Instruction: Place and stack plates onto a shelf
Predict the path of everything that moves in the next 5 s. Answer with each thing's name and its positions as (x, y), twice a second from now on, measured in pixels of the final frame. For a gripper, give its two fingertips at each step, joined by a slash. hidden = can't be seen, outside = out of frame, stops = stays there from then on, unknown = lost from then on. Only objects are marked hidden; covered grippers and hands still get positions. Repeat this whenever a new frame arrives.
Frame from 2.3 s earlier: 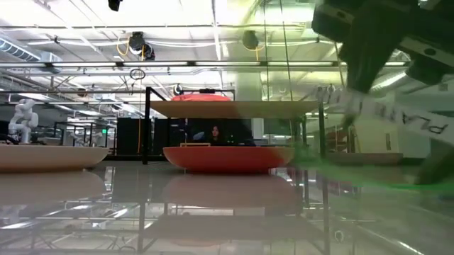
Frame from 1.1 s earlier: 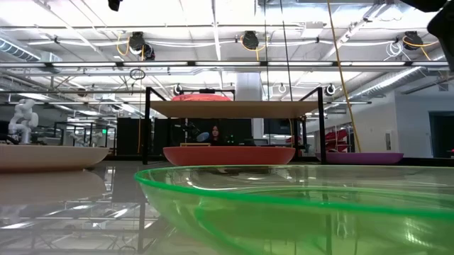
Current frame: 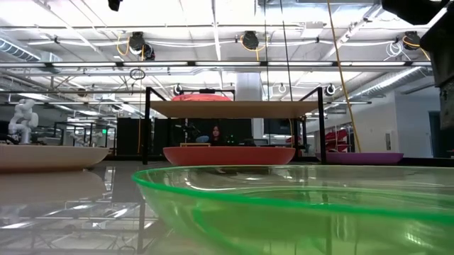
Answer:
translucent green plate: (325, 211) (325, 211) (307, 211) (302, 211) (297, 211) (292, 212) (247, 78) (214, 30) (211, 55) (205, 71) (203, 88)
robot's right gripper: outside/(451, 99) outside/(423, 99) (449, 57)/(381, 25) outside outside outside (351, 62)/(351, 62) (250, 25)/(250, 25) (224, 60)/(224, 60) (208, 54)/(208, 54) (208, 88)/(208, 88)

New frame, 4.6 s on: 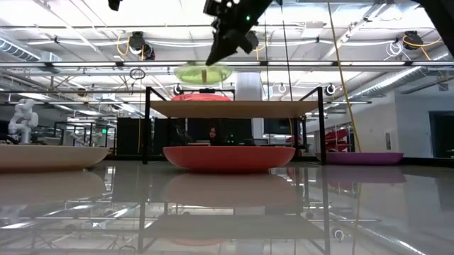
translucent green plate: (204, 74) (202, 92) (202, 93) (202, 97) stops
robot's left gripper: outside outside outside outside outside outside outside outside (159, 7)/(161, 1) (92, 22)/(93, 17) outside
robot's right gripper: (209, 63)/(209, 63) (210, 92)/(210, 92) (204, 87)/(204, 85) (218, 46)/(218, 43) outside outside (382, 38)/(363, 51) (299, 2)/(290, 8) outside/(288, 2) outside/(290, 6) (300, 3)/(291, 9)

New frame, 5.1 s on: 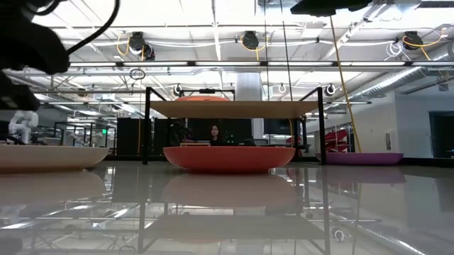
translucent pink plate: hidden hidden hidden hidden hidden (65, 6) (173, 23) (220, 54) (212, 75) (209, 83) (205, 91)
robot's left gripper: outside outside outside outside outside (113, 10)/(113, 10) (189, 35)/(189, 35) (193, 51)/(193, 51) (187, 71)/(187, 71) (189, 76)/(189, 76) (185, 79)/(188, 78)
robot's right gripper: (299, 2)/(290, 8) outside/(288, 3) (300, 8)/(291, 14) (296, 16)/(289, 21) (290, 1)/(283, 6) (291, 1)/(284, 7) stops

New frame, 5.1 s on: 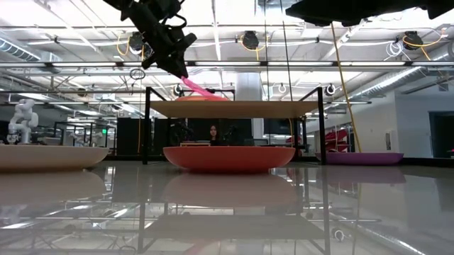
purple plate: (360, 159) (360, 159) (360, 159) (360, 159) (360, 159) (360, 159) (360, 159) (360, 159) (363, 158) (365, 136) (332, 87)
robot's left gripper: (185, 79)/(188, 78) (184, 76)/(188, 74) (183, 43)/(188, 39) outside (146, 18)/(148, 10) (149, 41)/(152, 33) stops
robot's right gripper: (291, 5)/(284, 9) (291, 6)/(285, 10) (293, 11)/(286, 15) (298, 40)/(292, 44) (301, 53)/(294, 55) (370, 113)/(366, 112) (364, 143)/(365, 138) (356, 153)/(359, 149) (365, 166)/(366, 163) (357, 140)/(357, 140) (331, 81)/(331, 81)

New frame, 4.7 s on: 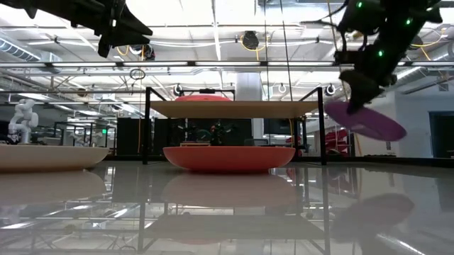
purple plate: (365, 121) (311, 64) (299, 75) (287, 87) (277, 96) (271, 96) (263, 95) stops
robot's right gripper: (349, 113)/(349, 113) (304, 54)/(304, 54) (269, 86)/(269, 86) (270, 99)/(270, 98) (263, 92)/(264, 89) (267, 97)/(267, 97) (255, 93)/(255, 93) (248, 88)/(248, 88) (256, 97)/(256, 97) (251, 97)/(251, 97) (251, 97)/(252, 96)

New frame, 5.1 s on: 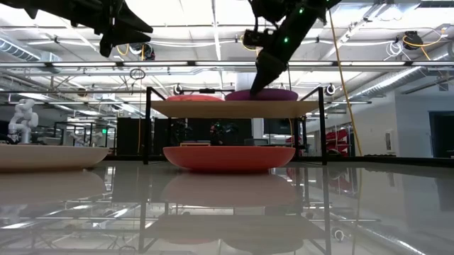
opaque red plate: (229, 158) (229, 158) (229, 158) (229, 158) (229, 158) (229, 132) (229, 100) (234, 75) (245, 60) (258, 73) (259, 77)
robot's left gripper: (152, 39)/(154, 31) (156, 34)/(155, 24) (181, 64)/(180, 56) (220, 89)/(214, 95) (222, 130)/(217, 139) (222, 160)/(217, 168) (218, 154)/(217, 155) (226, 61)/(226, 62) (245, 55)/(245, 56) (257, 73)/(256, 75) (259, 73)/(259, 74)
robot's right gripper: (251, 93)/(252, 92) (259, 25)/(260, 28) (261, 13)/(261, 16) (272, 6)/(271, 9) (274, 1)/(273, 5) (273, 0)/(273, 4) outside/(273, 2) outside outside outside outside

